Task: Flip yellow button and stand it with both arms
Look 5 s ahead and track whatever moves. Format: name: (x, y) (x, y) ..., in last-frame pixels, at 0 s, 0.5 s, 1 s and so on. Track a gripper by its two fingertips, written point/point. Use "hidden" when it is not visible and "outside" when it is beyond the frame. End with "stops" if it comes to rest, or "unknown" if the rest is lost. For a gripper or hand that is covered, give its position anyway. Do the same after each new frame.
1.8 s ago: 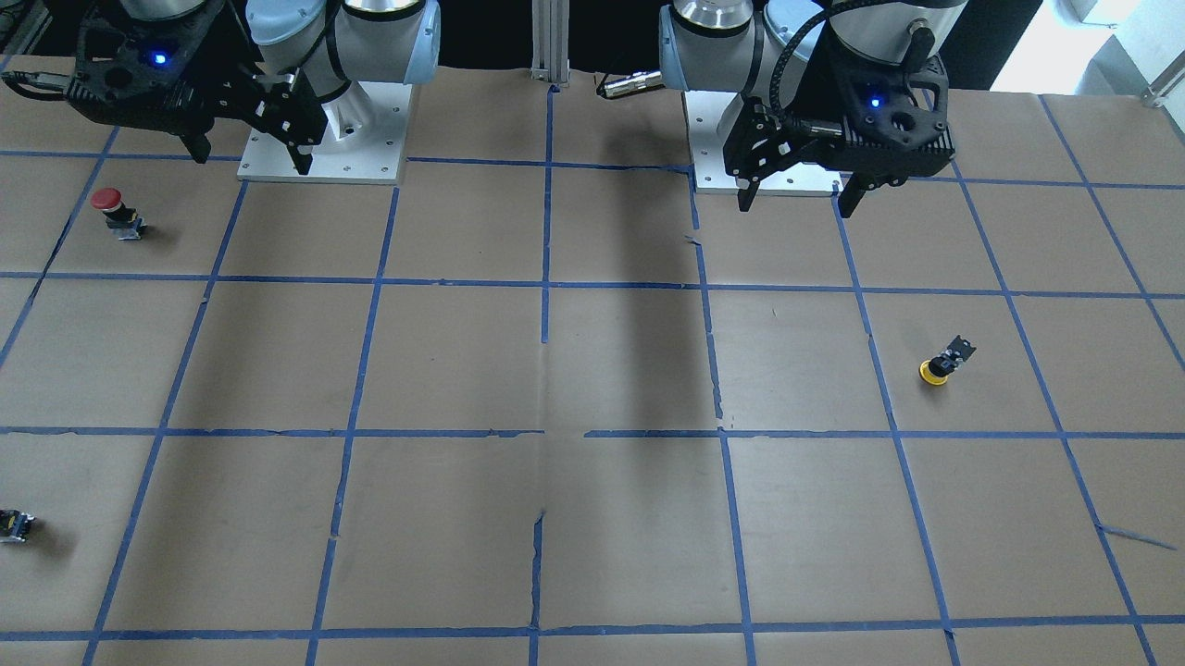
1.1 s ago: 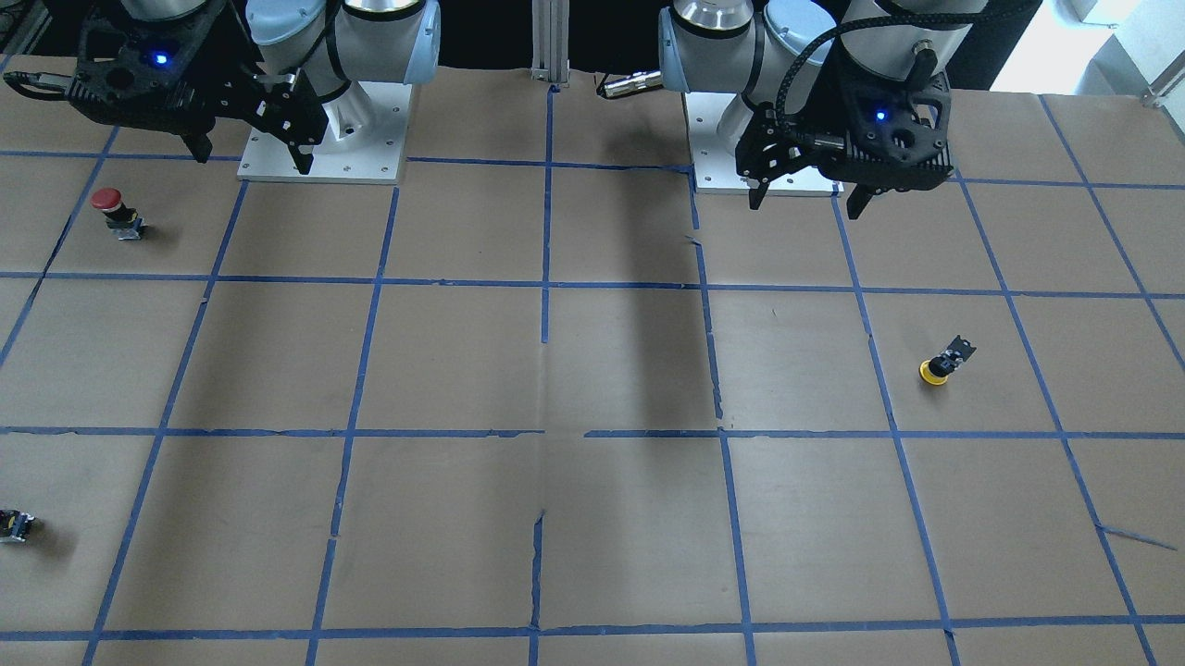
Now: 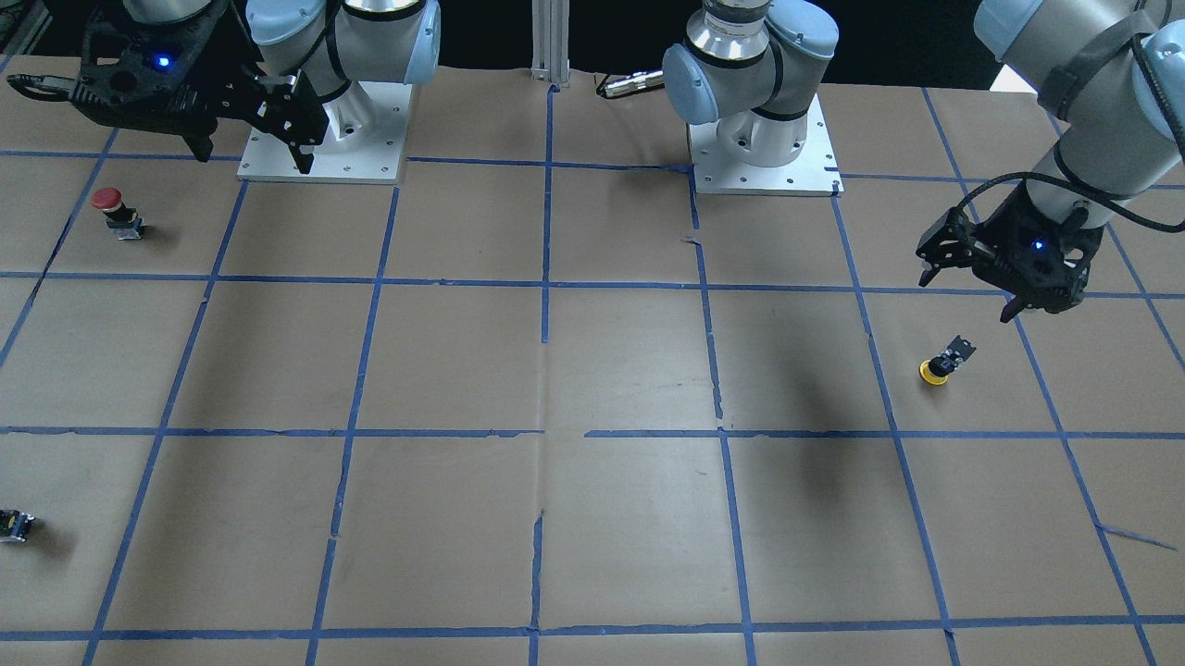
yellow push button: (946, 361) (946, 361) (946, 361) (946, 361) (946, 361) (945, 361) (943, 361) (866, 312) (762, 243) (642, 160) (548, 92)
robot's left gripper: (999, 310)/(925, 279) (1011, 348)/(947, 307) (1006, 358)/(951, 314) (995, 368)/(942, 325) (984, 370)/(937, 331) (969, 361)/(948, 344) (956, 348)/(937, 333) (889, 309)/(869, 293) (793, 239)/(775, 220) (661, 160)/(646, 135) (580, 98)/(570, 68)
robot's right gripper: (306, 171)/(214, 161) (307, 171)/(215, 161) (309, 172)/(217, 162) (307, 173)/(215, 163) (306, 176)/(214, 166) (306, 176)/(215, 166) (308, 178)/(217, 167) (337, 182)/(257, 165) (386, 193)/(335, 165) (408, 187)/(389, 150) (443, 162)/(430, 128)

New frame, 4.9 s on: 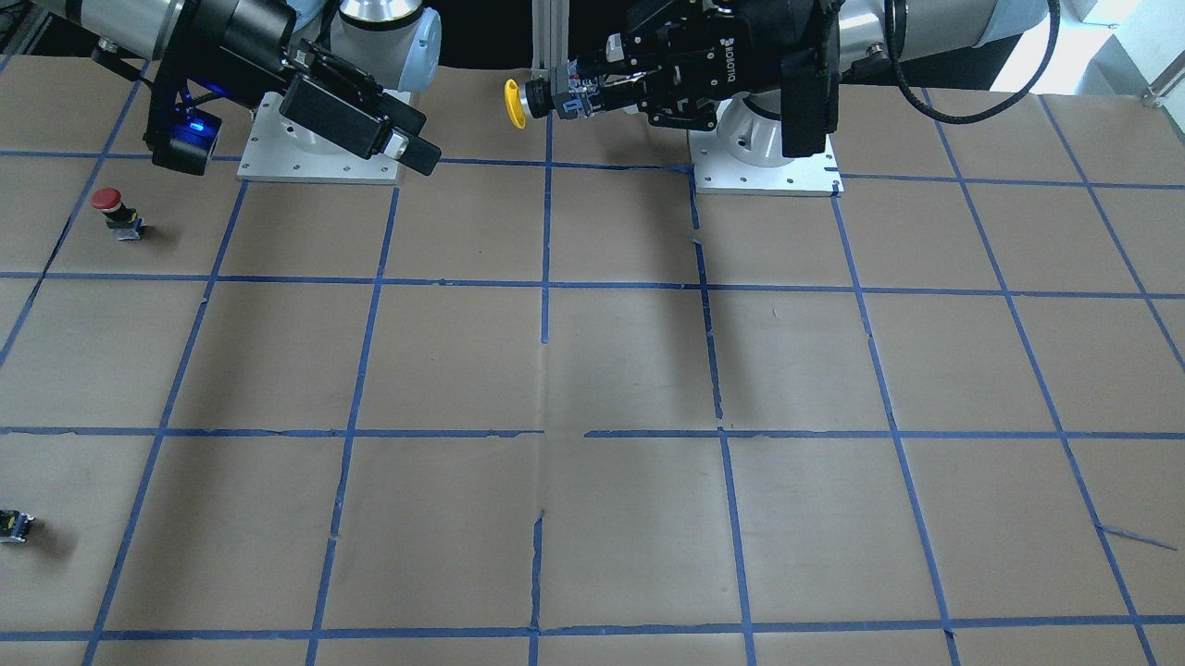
yellow push button: (550, 96) (540, 78) (530, 60) (528, 55) (527, 56) (524, 58) (521, 61) (407, 142) (291, 217) (197, 268) (148, 297)
robot's left gripper: (590, 107)/(579, 79) (567, 73)/(561, 40) (565, 67)/(561, 32) (566, 68)/(561, 33) (566, 68)/(562, 34) (567, 68)/(562, 33) (585, 90)/outside (611, 134)/(581, 57) (672, 184)/(619, 135) (763, 241)/(685, 215) (835, 261)/(740, 246)
robot's right gripper: (436, 166)/(424, 132) (462, 138)/(449, 107) (480, 87)/(473, 61) (498, 73)/(489, 49) (507, 74)/(500, 56) (510, 73)/(506, 61) (500, 81)/(496, 69) (376, 164)/(377, 152) (284, 222)/(267, 216) (191, 279)/(160, 275) (105, 317)/(68, 315)

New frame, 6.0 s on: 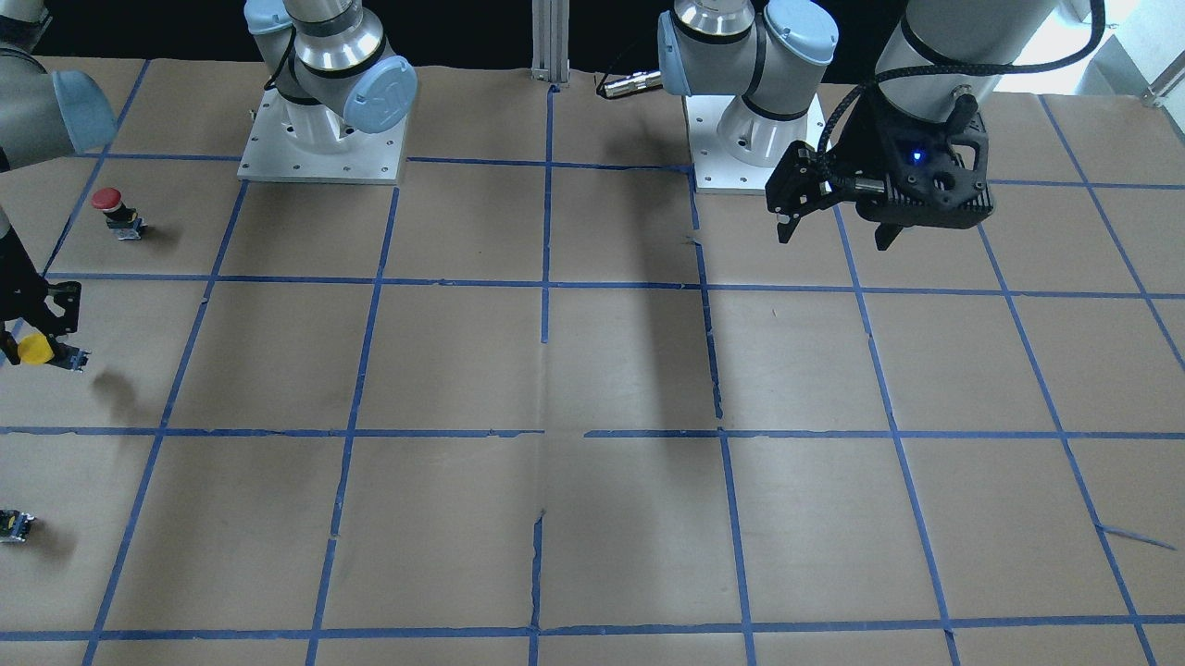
robot's right gripper: (62, 358)/(24, 363) (73, 359)/(36, 364) (74, 356)/(38, 361) (77, 356)/(41, 360) (80, 355)/(43, 360) (91, 348)/(26, 356) (74, 337)/(0, 342) (54, 300)/outside (67, 261)/outside (196, 218)/(115, 199) (301, 167)/(216, 153)

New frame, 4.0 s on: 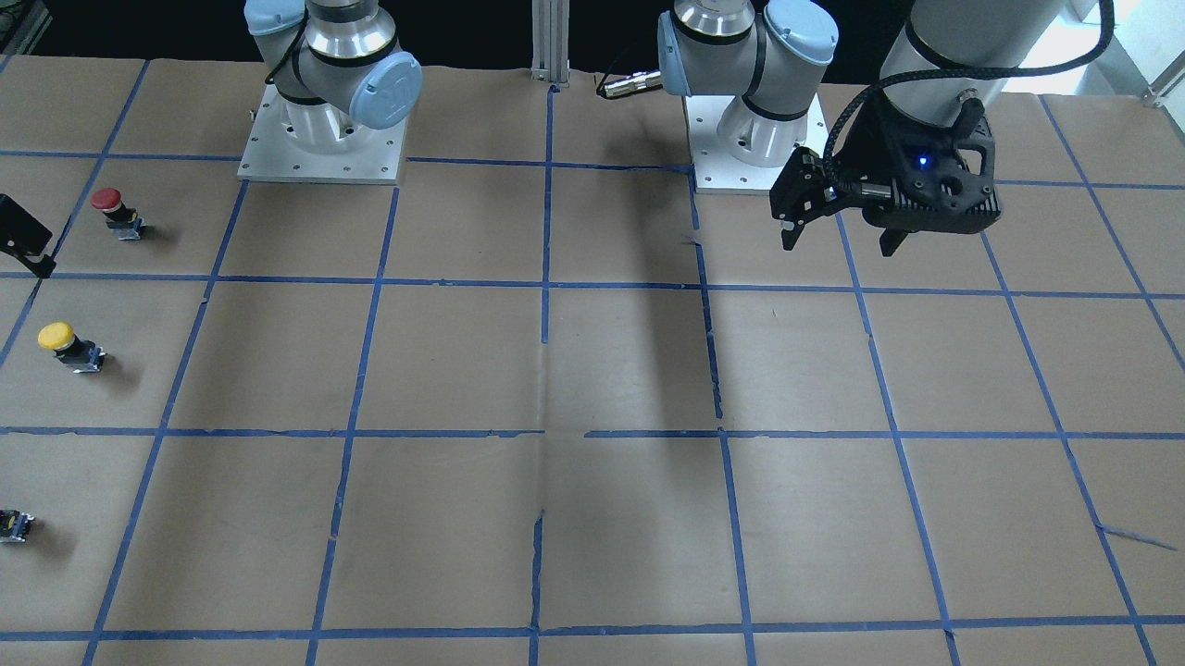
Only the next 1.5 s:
robot's right gripper: (77, 258)/outside (209, 212)/(126, 193) (306, 166)/(220, 152) (331, 159)/(245, 147)

